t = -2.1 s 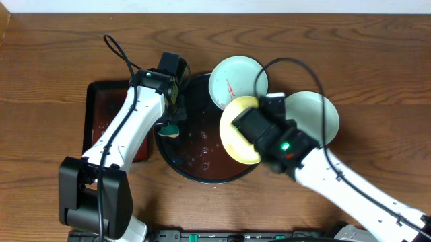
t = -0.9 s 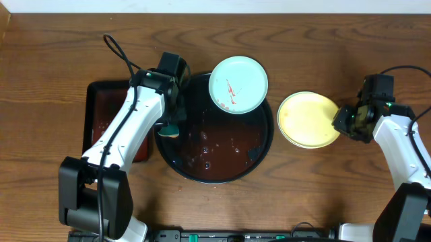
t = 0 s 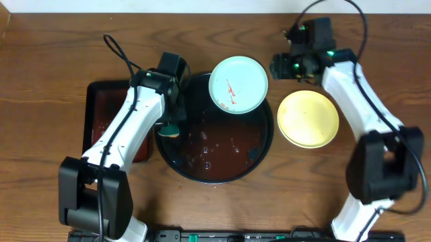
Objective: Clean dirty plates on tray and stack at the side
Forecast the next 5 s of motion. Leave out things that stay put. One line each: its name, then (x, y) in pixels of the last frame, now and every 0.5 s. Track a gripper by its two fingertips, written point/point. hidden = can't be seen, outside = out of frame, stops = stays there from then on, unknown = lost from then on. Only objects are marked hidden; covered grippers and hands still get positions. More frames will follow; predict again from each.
mint green plate: (238, 85) (238, 85) (237, 94) (219, 116) (216, 120) (216, 120) (216, 120) (216, 120) (214, 119) stops
green and yellow sponge: (169, 129) (169, 129) (169, 129) (169, 129) (171, 129) (181, 127) (198, 127) (213, 136) (217, 130) (198, 129) (199, 126)
robot's left gripper: (166, 118)/(168, 118) (166, 118)/(168, 118) (166, 118)/(168, 118) (166, 118)/(168, 118) (169, 118)/(171, 117) (178, 114)/(179, 114) (195, 123)/(197, 123) (216, 129)/(218, 129) (216, 121)/(218, 120) (194, 124)/(195, 124) (212, 125)/(214, 126)
robot's right gripper: (270, 67)/(287, 67) (261, 81)/(264, 81) (264, 91)/(264, 91) (244, 118)/(245, 118) (241, 111)/(246, 110) (243, 114)/(243, 114) stops

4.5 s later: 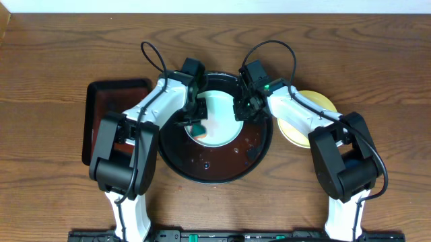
mint green plate: (213, 118) (213, 119) (212, 120) (212, 121) (212, 121) (211, 119) (225, 121) (240, 112) (250, 95) (257, 101) (264, 108)
green and yellow sponge: (198, 129) (199, 126) (200, 125) (204, 127) (202, 127) (181, 121) (175, 119) stops
robot's left gripper: (194, 124)/(195, 124) (212, 125)/(214, 126) (189, 118)/(190, 118) (203, 133)/(205, 134) (204, 117)/(205, 118) (179, 110)/(181, 110) (173, 107)/(175, 107) stops
robot's right gripper: (241, 114)/(241, 114) (240, 114)/(240, 114) (240, 115)/(240, 115) (240, 115)/(240, 115) (239, 115)/(239, 115) (239, 116)/(239, 116) (253, 119)/(253, 119) (267, 104)/(267, 104) (270, 93)/(270, 93) (273, 99)/(273, 99) (285, 105)/(285, 105)

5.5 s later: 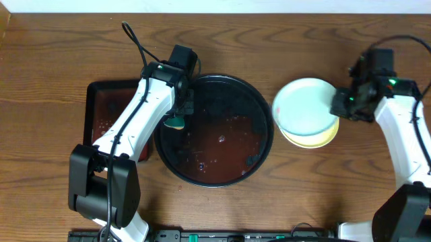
mint green plate: (306, 107) (313, 121) (312, 120) stops
green and yellow sponge: (175, 120) (162, 122) (125, 116) (118, 124) (121, 127) stops
robot's left gripper: (173, 109)/(175, 109) (164, 113)/(165, 113) (120, 104)/(122, 104) (113, 118)/(124, 117) (108, 115)/(131, 114) (99, 99)/(128, 97) stops
robot's right gripper: (339, 110)/(339, 110) (334, 119)/(351, 126) (301, 113)/(328, 120) (288, 115)/(317, 120) (293, 107)/(324, 110) (328, 107)/(371, 105) (340, 130)/(389, 124) (317, 139)/(358, 131) (303, 141)/(339, 133) stops

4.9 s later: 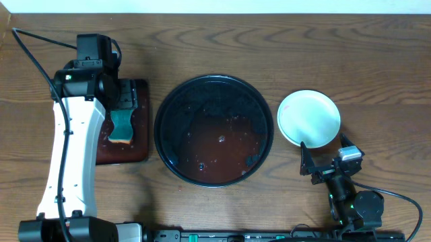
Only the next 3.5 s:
robot's left gripper: (99, 99)/(128, 97) (80, 103)/(114, 98) (81, 138)/(114, 129) (108, 139)/(136, 133) stops

